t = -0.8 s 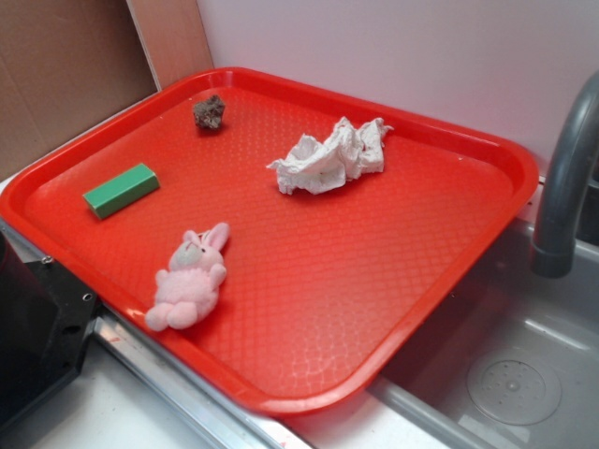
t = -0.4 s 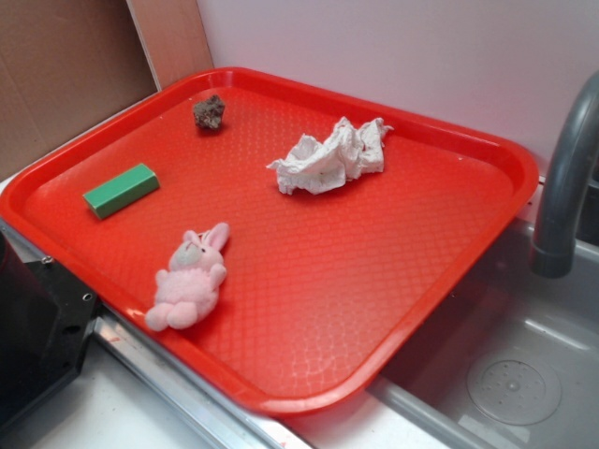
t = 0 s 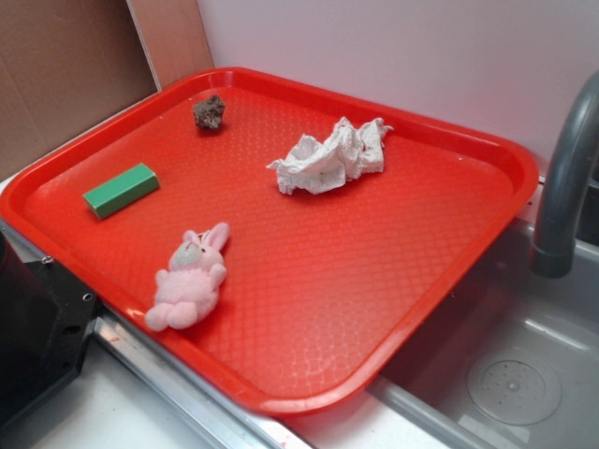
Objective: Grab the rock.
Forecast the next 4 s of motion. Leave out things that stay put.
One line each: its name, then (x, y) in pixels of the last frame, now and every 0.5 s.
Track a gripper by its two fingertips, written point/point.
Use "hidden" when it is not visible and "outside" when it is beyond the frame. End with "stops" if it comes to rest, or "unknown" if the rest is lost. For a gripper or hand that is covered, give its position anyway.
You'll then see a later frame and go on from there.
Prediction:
brown rock: (209, 112) (209, 112) (209, 112) (209, 112) (209, 112) (209, 112) (206, 111) (204, 110) (212, 84)
black robot gripper: outside outside (106, 41)/(166, 38) (127, 63)/(185, 60) (159, 94)/(213, 91) (184, 113)/(233, 110) (187, 117)/(229, 114) (186, 116)/(225, 115) (193, 88)/(230, 91)

